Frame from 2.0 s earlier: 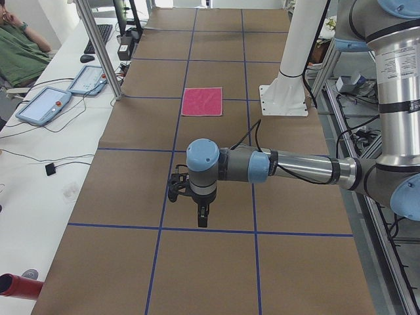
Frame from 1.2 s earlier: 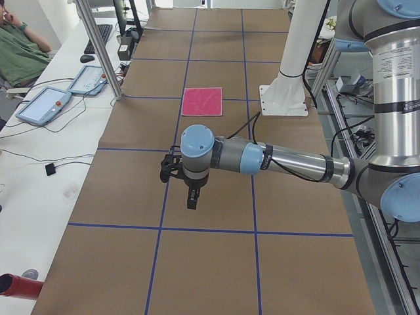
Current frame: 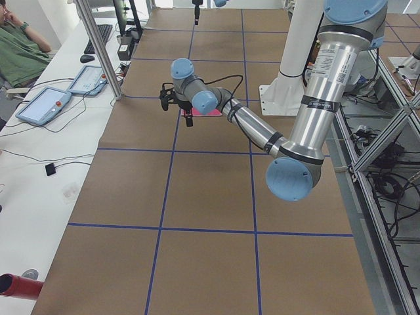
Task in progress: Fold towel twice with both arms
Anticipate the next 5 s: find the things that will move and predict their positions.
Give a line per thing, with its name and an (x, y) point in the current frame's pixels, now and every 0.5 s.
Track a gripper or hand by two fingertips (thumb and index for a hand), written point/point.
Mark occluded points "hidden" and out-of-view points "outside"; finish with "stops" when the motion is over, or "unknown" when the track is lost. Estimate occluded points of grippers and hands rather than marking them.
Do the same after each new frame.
robot's left gripper: (189, 126)/(187, 109) (204, 112)/(198, 98) (214, 112)/(208, 99) (218, 116)/(212, 103) (221, 116)/(216, 103) (223, 116)/(218, 104) (223, 114)/(219, 107) (222, 111)/(220, 108) (221, 109)/(221, 109) (220, 106)/(220, 106) (220, 106)/(220, 106)
robot's right gripper: (197, 24)/(197, 20) (199, 39)/(200, 36) (202, 50)/(203, 48) (204, 54)/(205, 53) (204, 54)/(206, 53) (204, 53)/(206, 53) (204, 53)/(205, 53) (204, 53)/(205, 53) (205, 53)/(206, 53) (208, 60)/(210, 60) (211, 74)/(214, 72)

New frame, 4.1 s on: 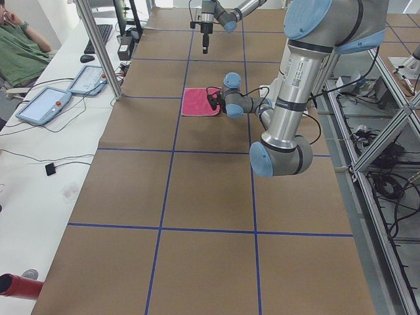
hand on the right: (7, 16)/(4, 12) (7, 16)/(4, 12) (7, 16)/(4, 12) (7, 14)/(5, 10) (10, 10)/(8, 5) (9, 12)/(8, 8) (9, 15)/(7, 11) (7, 16)/(5, 13) (7, 15)/(4, 12) (7, 14)/(3, 10) (10, 11)/(7, 7)
robot's right gripper: (205, 53)/(206, 53) (208, 62)/(210, 61) (212, 74)/(214, 73) (215, 81)/(218, 79) (218, 86)/(220, 84) stops

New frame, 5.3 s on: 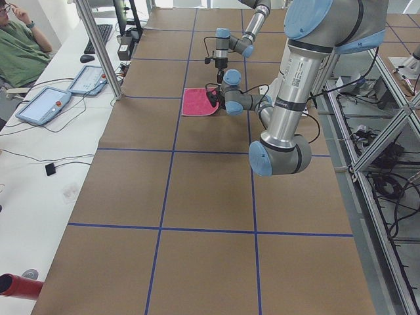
hand on the right: (12, 9)/(9, 5) (12, 11)/(10, 6) (13, 12)/(11, 7) (14, 14)/(12, 10) (35, 52)/(31, 60) (37, 58)/(34, 66) (37, 61)/(36, 70) (37, 61)/(36, 70) (37, 61)/(36, 70) (37, 59)/(35, 68) (30, 40)/(27, 43)
robot's left gripper: (220, 105)/(220, 105) (220, 106)/(220, 106) (219, 104)/(219, 104) (220, 100)/(220, 100) (217, 100)/(217, 100) (210, 101)/(210, 101) (203, 101)/(203, 101) (200, 104)/(200, 104) (197, 103)/(197, 103) (193, 105)/(193, 105) (192, 105)/(192, 105)
robot's right gripper: (220, 89)/(221, 87) (220, 88)/(220, 88) (219, 86)/(219, 86) (221, 81)/(221, 81) (220, 80)/(220, 80) (214, 79)/(214, 79) (207, 82)/(207, 82) (202, 83)/(202, 83) (200, 82)/(200, 82) (198, 81)/(199, 81) (196, 81)/(196, 81)

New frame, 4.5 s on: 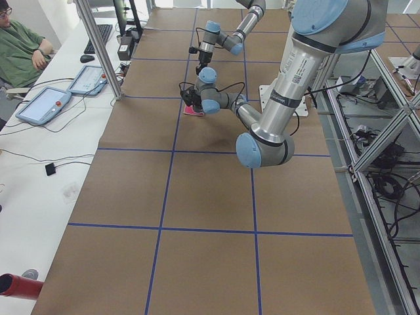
hand on the right: (37, 61)/(36, 70) (30, 41)/(28, 45) (23, 22)/(20, 20) (18, 9)/(14, 4) (19, 13)/(15, 8) (20, 10)/(16, 5) (21, 8)/(17, 3) stops
robot's left gripper: (193, 105)/(193, 105) (192, 105)/(192, 105) (192, 104)/(192, 104) (191, 106)/(191, 106) (190, 106)/(190, 105) (193, 108)/(187, 99) (187, 104)/(179, 91) (178, 100)/(169, 87) stops
robot's right gripper: (199, 82)/(199, 82) (196, 81)/(196, 81) (194, 83)/(194, 83) (193, 83)/(193, 83) (191, 83)/(194, 82) (188, 81)/(195, 79) (190, 81)/(197, 79) (196, 82)/(202, 78) (200, 83)/(205, 78) (202, 86)/(207, 81) (203, 87)/(207, 83)

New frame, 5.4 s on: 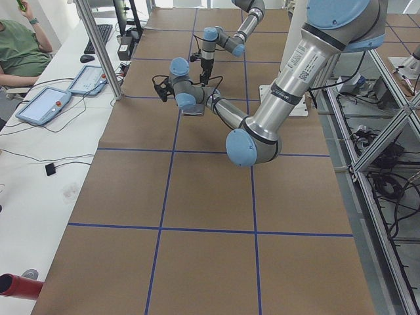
pink and grey towel: (194, 102) (194, 102) (194, 102) (195, 101) (208, 102) (216, 104) (221, 105) (224, 106) stops
hand on the right: (22, 9)/(19, 3) (22, 8)/(19, 2) (23, 8)/(20, 2) (22, 8)/(19, 3) (23, 9)/(21, 4) (26, 16)/(22, 12) (29, 24)/(24, 22) (29, 22)/(24, 20) (28, 18)/(23, 15) (29, 17)/(25, 14) (31, 17)/(27, 13)
robot's left gripper: (178, 104)/(169, 91) (178, 104)/(169, 91) (178, 104)/(169, 91) (178, 105)/(169, 92) (178, 106)/(169, 93) (178, 110)/(169, 96) (178, 111)/(170, 97) (178, 110)/(169, 97) (178, 109)/(169, 96) (185, 109)/(175, 96) (208, 103)/(198, 91)
robot's right gripper: (203, 87)/(206, 83) (203, 86)/(205, 85) (203, 84)/(203, 84) (205, 81)/(205, 81) (224, 83)/(224, 83) (239, 92)/(239, 92) (239, 97)/(239, 97) (235, 96)/(237, 95) (219, 83)/(226, 82) (201, 64)/(208, 63) (188, 58)/(195, 56)

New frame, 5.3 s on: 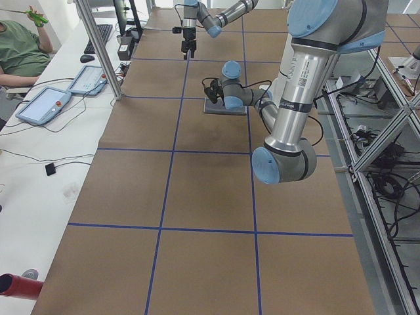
hand on the right: (32, 16)/(28, 13) (29, 14)/(25, 10) (26, 13)/(22, 9) (24, 13)/(20, 8) (23, 12)/(19, 7) (23, 11)/(20, 6) (25, 11)/(22, 6) stops
robot's left gripper: (223, 104)/(213, 91) (241, 110)/(234, 97) (245, 111)/(238, 98) (244, 111)/(238, 98) (244, 114)/(238, 100) (244, 115)/(238, 103) stops

